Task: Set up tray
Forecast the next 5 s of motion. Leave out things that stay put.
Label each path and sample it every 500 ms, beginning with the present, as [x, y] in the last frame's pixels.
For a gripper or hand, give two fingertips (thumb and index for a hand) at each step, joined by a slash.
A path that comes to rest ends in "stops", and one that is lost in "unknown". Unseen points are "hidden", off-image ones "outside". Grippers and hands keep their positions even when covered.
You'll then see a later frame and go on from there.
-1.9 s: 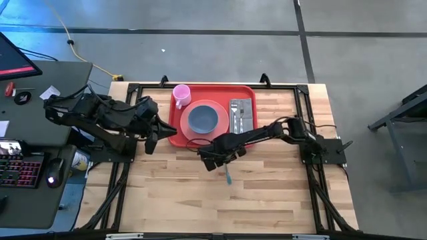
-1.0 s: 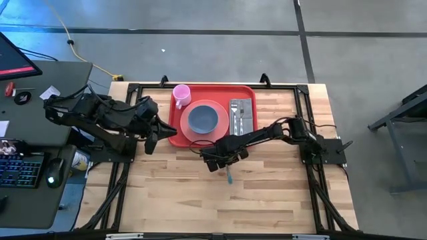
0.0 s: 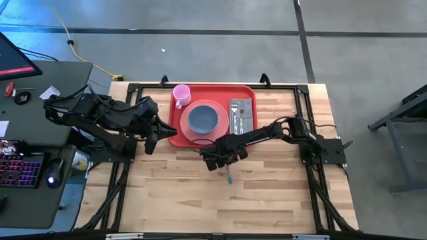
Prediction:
spoon with teal handle: [228, 168] [228, 168] [227, 169] [227, 167] [233, 153] [240, 137] [248, 121] stops
robot's right gripper: [223, 163]/[228, 162] [223, 163]/[228, 161] [225, 164]/[226, 163] [225, 161]/[225, 161] [232, 145]/[232, 145] [240, 116]/[240, 116] [246, 117]/[246, 117] [249, 116]/[249, 116] [248, 119]/[248, 119] stops

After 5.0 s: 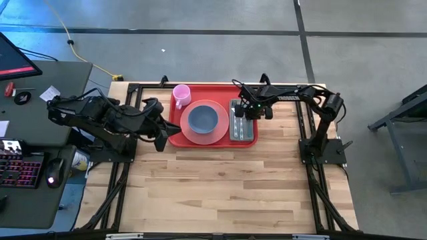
robot's left gripper: [180, 127]/[182, 130] [180, 127]/[182, 130] [180, 122]/[182, 125] [178, 112]/[179, 116] [175, 117]/[175, 118] [175, 132]/[175, 133] [175, 139]/[175, 140] [175, 141]/[175, 142] [174, 142]/[174, 147] stops
robot's right gripper: [247, 119]/[249, 119] [246, 120]/[250, 120] [251, 109]/[255, 109] [259, 99]/[262, 98] [265, 106]/[265, 106] [264, 120]/[264, 120] [264, 126]/[264, 126] [262, 131]/[262, 131] [261, 139]/[261, 139] stops

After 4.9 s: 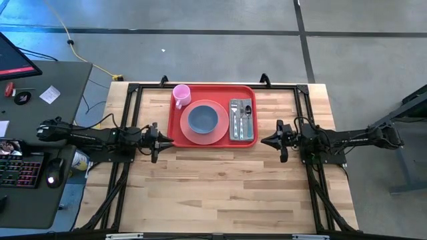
human hand: outside outside outside outside outside outside outside outside [14, 223]/[25, 218] [46, 167]/[59, 170] [45, 164]/[63, 161]

